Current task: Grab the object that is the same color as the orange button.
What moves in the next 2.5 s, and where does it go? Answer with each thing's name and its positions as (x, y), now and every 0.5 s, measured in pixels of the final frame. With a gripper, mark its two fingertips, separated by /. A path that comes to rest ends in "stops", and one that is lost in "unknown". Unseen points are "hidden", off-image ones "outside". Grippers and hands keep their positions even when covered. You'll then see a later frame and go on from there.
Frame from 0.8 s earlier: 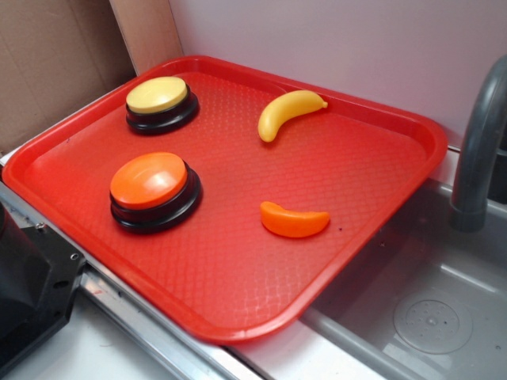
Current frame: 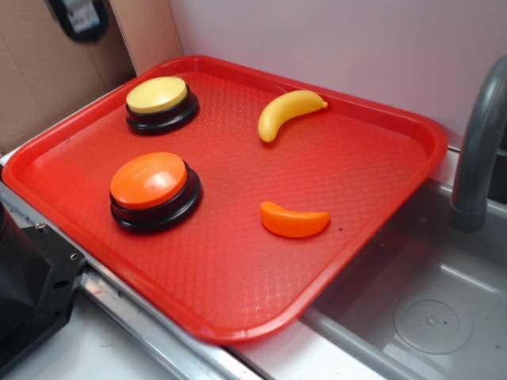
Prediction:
orange toy fruit slice: (295, 221) (295, 221) (295, 221) (295, 221) (295, 220) (285, 217)
robot's right gripper: (75, 11)/(95, 38) (225, 131)/(217, 186) (283, 175)/(275, 230) (297, 199)/(286, 251) (314, 214)/(303, 260) (299, 218)/(291, 245)

